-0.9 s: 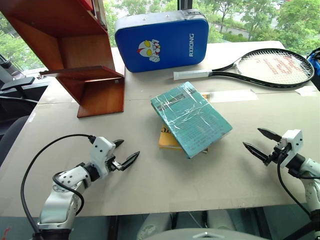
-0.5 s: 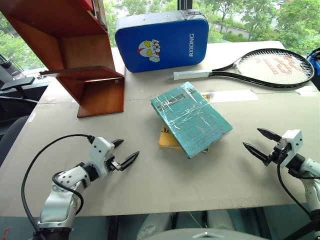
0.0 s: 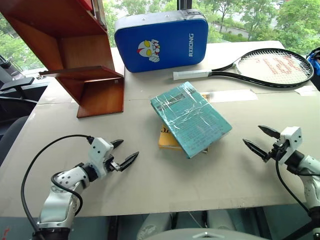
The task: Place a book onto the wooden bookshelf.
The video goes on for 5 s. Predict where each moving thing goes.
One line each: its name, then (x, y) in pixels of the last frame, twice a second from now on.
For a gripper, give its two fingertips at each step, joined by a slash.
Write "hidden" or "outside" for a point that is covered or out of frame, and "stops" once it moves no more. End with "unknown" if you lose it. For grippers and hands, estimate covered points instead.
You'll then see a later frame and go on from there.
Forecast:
teal book: (190, 118) (189, 118) (181, 121) (170, 133) (174, 133) (178, 133) (179, 133) (181, 87) (157, 47) (105, 52) (67, 62)
left gripper: (123, 140)/(139, 151) (125, 124)/(135, 142) (125, 111)/(133, 133) (128, 115)/(136, 136) (142, 132)/(146, 145) (156, 148)/(156, 155) (169, 153)/(166, 159) (169, 123)/(166, 125) (126, 59)/(124, 55) (70, 55)/(69, 49) (31, 66)/(30, 60)
right gripper: (258, 125)/(242, 139) (241, 94)/(230, 102) (203, 100)/(202, 103) (193, 113)/(193, 118) (208, 119)/(206, 133) (223, 124)/(219, 148) (225, 125)/(222, 151) (237, 105)/(231, 128) (246, 71)/(244, 89) (248, 62)/(244, 76) (245, 61)/(239, 75)

